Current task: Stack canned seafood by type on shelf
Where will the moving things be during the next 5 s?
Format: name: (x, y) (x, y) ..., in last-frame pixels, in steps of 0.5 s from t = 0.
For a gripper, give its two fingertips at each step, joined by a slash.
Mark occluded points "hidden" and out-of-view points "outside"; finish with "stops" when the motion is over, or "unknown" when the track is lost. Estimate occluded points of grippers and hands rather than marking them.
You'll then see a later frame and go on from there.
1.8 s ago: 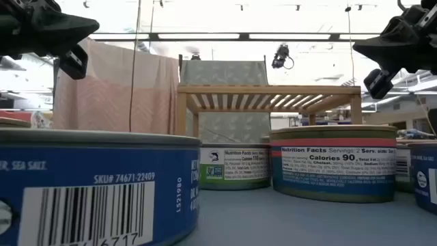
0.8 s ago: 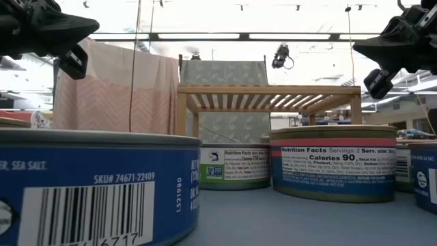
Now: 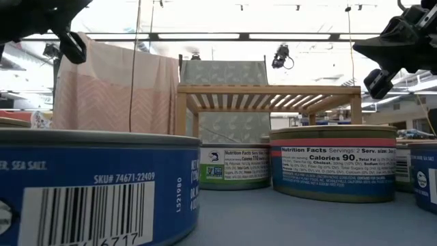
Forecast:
robot's left gripper: outside outside outside (111, 15)/(112, 15) (112, 25)/(112, 25) (86, 53)/(86, 53) (95, 58)/(95, 58) (123, 71)/(124, 71) (130, 81)/(130, 80) (130, 81)/(130, 81) (129, 90)/(129, 89)
robot's right gripper: (355, 46)/(354, 48) (352, 20)/(352, 21) outside (276, 49)/(276, 50) (239, 93)/(239, 93) (197, 91)/(197, 91) (227, 129)/(227, 129) (238, 140)/(238, 140) (233, 132)/(233, 132) (236, 157)/(236, 157) (202, 130)/(202, 130)

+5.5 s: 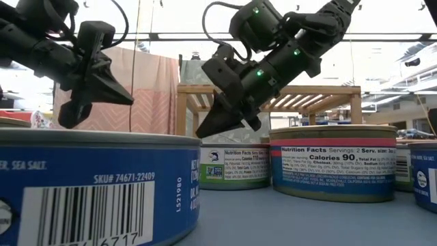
robot's left gripper: (133, 103)/(134, 101) (136, 105)/(137, 102) (142, 110)/(143, 105) (146, 116)/(152, 91) (137, 138)/(149, 114) (147, 148)/(160, 122) (147, 159)/(160, 134) (148, 162)/(162, 135) (153, 163)/(171, 131) (154, 162)/(172, 128) (150, 168)/(171, 135)
robot's right gripper: (198, 134)/(198, 134) (197, 152)/(197, 152) (201, 156)/(201, 156) (202, 157)/(202, 157) (203, 157)/(203, 157) (204, 158)/(204, 158) (204, 158)/(204, 158) (203, 157)/(203, 157) (204, 159)/(204, 159) (208, 162)/(208, 162) (208, 162)/(208, 162)

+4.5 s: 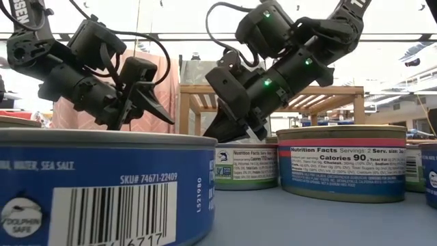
robot's left gripper: (154, 162)/(172, 128) (150, 168)/(171, 135) (154, 165)/(174, 132) (154, 165)/(174, 133) (161, 166)/(174, 147) (170, 150)/(171, 149) (174, 143)/(180, 132) (175, 144)/(182, 131) (177, 138)/(184, 125) (174, 122)/(178, 106) (167, 89)/(170, 79)
robot's right gripper: (208, 162)/(208, 162) (208, 162)/(208, 162) (209, 163)/(209, 163) (209, 163)/(209, 163) (209, 163)/(209, 163) (208, 161)/(208, 161) (212, 137)/(212, 137) (233, 146)/(233, 146) (214, 141)/(214, 141) (212, 135)/(212, 135) (212, 135)/(212, 135)

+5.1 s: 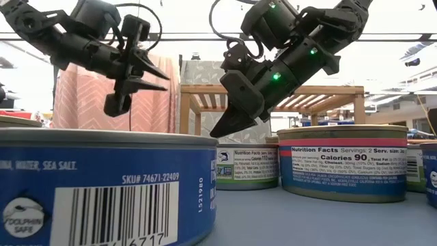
robot's left gripper: (167, 90)/(170, 81) (172, 97)/(175, 88) (161, 95)/(162, 92) (159, 85)/(160, 83) (147, 108)/(150, 102) (146, 112)/(156, 92) (142, 129)/(154, 110) (146, 129)/(158, 109) (150, 129)/(162, 109) (154, 124)/(165, 105) (158, 118)/(168, 98)
robot's right gripper: (213, 136)/(213, 136) (220, 136)/(220, 136) (229, 148)/(229, 148) (201, 137)/(201, 137) (186, 133)/(186, 133) (194, 144)/(194, 144) (198, 148)/(198, 148) (206, 158)/(206, 158) (206, 148)/(206, 148) (230, 129)/(230, 129) (220, 131)/(220, 131)

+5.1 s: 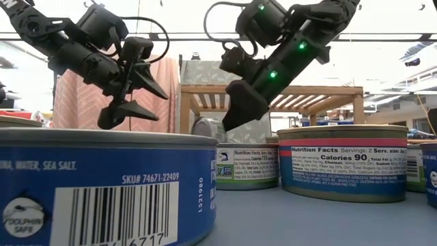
white and green tuna can: (208, 136) (202, 135) (196, 135) (198, 136) (196, 136) (190, 137) (178, 137) (173, 137) (178, 137) stops
robot's left gripper: (158, 118)/(168, 98) (162, 108)/(170, 85) (160, 107)/(168, 82) (159, 106)/(169, 82) (160, 107)/(170, 83) (160, 108)/(170, 85) (156, 114)/(160, 99) (166, 100)/(166, 92) (162, 118)/(162, 114) (166, 126)/(168, 122) (166, 131)/(168, 129)
robot's right gripper: (219, 131)/(219, 131) (212, 124)/(212, 124) (207, 122)/(207, 122) (211, 119)/(211, 119) (215, 138)/(215, 138) (191, 109)/(191, 109) (196, 104)/(196, 104) (209, 133)/(209, 133) (205, 144)/(205, 144) stops

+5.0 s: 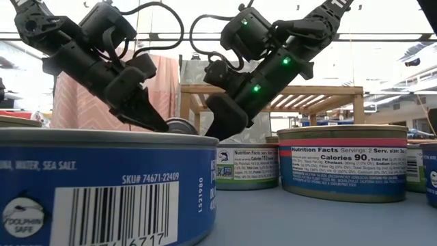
white and green tuna can: (178, 137) (176, 133) (183, 82) (190, 43) (199, 56) (193, 68) (194, 70) (194, 72) (193, 75) (193, 77) (197, 75)
robot's left gripper: (166, 131)/(168, 129) (162, 131)/(163, 125) (173, 66)/(170, 66) (187, 33)/(181, 42) (193, 39)/(188, 49) (188, 59)/(184, 70) (188, 63)/(183, 74) (184, 69)/(177, 83) (187, 64)/(179, 80) (185, 70)/(176, 86) (188, 64)/(179, 80)
robot's right gripper: (203, 144)/(203, 144) (209, 129)/(209, 129) (234, 86)/(234, 86) (247, 72)/(247, 72) (253, 77)/(253, 77) stops

